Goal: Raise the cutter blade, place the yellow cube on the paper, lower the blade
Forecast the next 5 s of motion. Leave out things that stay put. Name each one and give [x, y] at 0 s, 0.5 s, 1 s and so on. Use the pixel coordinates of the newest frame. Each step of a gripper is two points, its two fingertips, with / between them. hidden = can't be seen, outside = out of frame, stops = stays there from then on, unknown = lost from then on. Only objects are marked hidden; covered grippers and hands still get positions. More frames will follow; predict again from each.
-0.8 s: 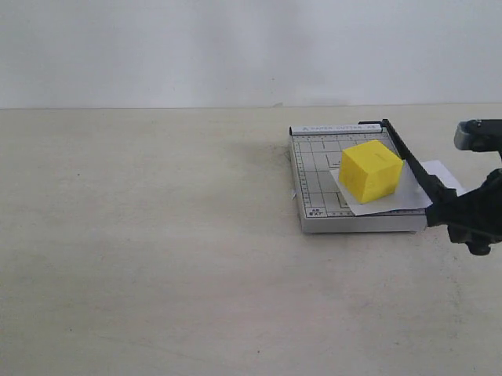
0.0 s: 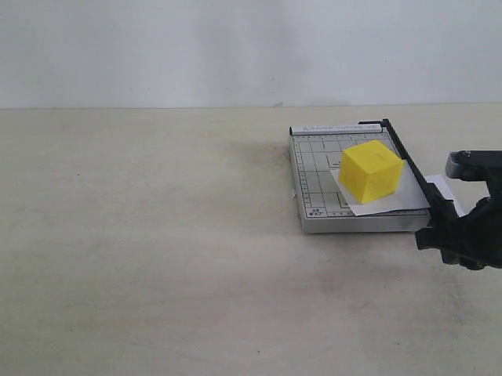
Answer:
robot's right gripper: [452, 259]/[469, 259] [434, 274]/[482, 273] [424, 227]/[472, 225] [447, 147]/[499, 141] outside outside outside outside outside stops

